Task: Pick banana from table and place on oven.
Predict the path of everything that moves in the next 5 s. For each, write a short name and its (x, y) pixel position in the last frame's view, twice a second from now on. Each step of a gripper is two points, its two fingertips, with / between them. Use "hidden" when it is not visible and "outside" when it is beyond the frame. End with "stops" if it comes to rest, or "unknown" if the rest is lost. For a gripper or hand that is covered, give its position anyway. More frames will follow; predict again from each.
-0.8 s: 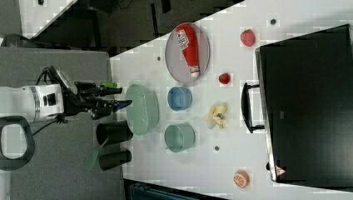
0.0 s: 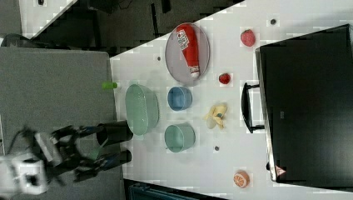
plush peeled banana: (217, 115) (217, 115) (217, 115) (214, 115) (202, 114) (172, 113) (148, 112) (192, 111) (235, 111) (278, 111) (285, 111)
robot gripper: (103, 128)/(118, 156) (147, 122)/(161, 146) (191, 117)/(203, 137) (205, 115)/(215, 128) (198, 113)/(208, 121) (168, 112)/(180, 119) (145, 111)/(157, 118) (189, 113)/(201, 120) (233, 115)/(246, 122) (273, 116)/(287, 123) (241, 103)/(257, 113)

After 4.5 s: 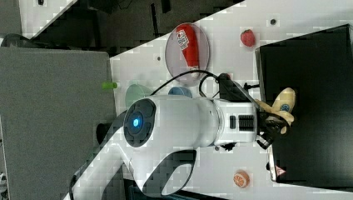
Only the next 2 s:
plush peeled banana: (277, 111) (285, 111) (292, 112) (298, 112) (298, 112)
robot gripper: (275, 117)/(288, 124) (242, 104)/(258, 114) (210, 91)/(229, 103) (174, 82)/(194, 98) (116, 105)/(124, 127)

